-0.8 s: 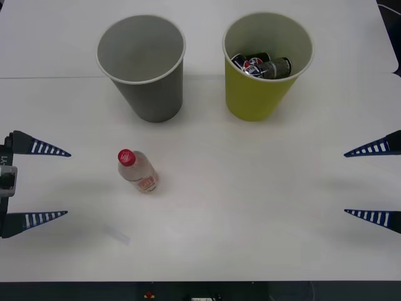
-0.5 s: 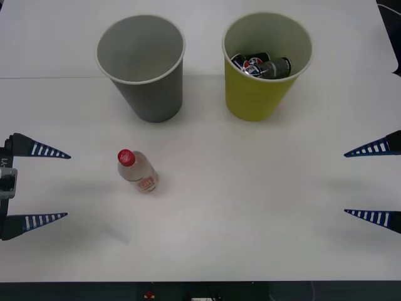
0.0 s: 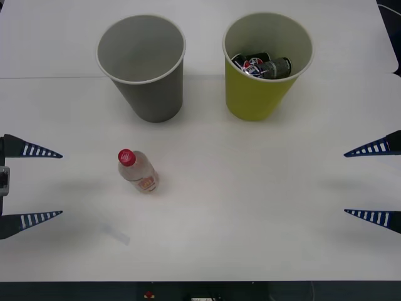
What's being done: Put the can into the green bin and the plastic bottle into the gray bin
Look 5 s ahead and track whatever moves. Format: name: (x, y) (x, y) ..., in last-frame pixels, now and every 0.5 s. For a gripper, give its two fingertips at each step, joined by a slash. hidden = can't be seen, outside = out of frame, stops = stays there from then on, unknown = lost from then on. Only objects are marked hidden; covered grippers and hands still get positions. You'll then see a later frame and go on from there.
red-capped plastic bottle: (138, 171) (138, 171) (138, 171) (138, 171) (138, 171) (138, 171) (139, 170) (141, 169) (136, 164) (123, 152) (109, 135)
robot's left gripper: (58, 211)/(58, 161) (71, 210)/(68, 163) (82, 202)/(75, 157) (98, 197)/(90, 156) (122, 193)/(113, 154) (148, 189)/(139, 151) (154, 184)/(146, 155) (152, 174)/(149, 165) (148, 169)/(146, 160) (135, 159)/(132, 150) (123, 146)/(119, 139)

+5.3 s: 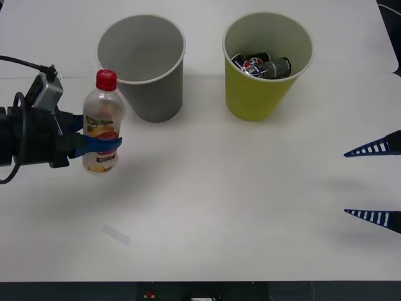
red-capped plastic bottle: (103, 124) (95, 83) (88, 43) (104, 19) (128, 17) (135, 27) (141, 75) stops
robot's left gripper: (116, 135)/(112, 127) (94, 96)/(88, 89) (87, 43)/(80, 36) (118, 19)/(111, 13) (138, 17)/(131, 11) (147, 23)/(129, 6) (140, 34)/(118, 5) (105, 72)/(93, 34) (83, 125)/(76, 79) (63, 170)/(64, 120) (50, 196)/(57, 145)

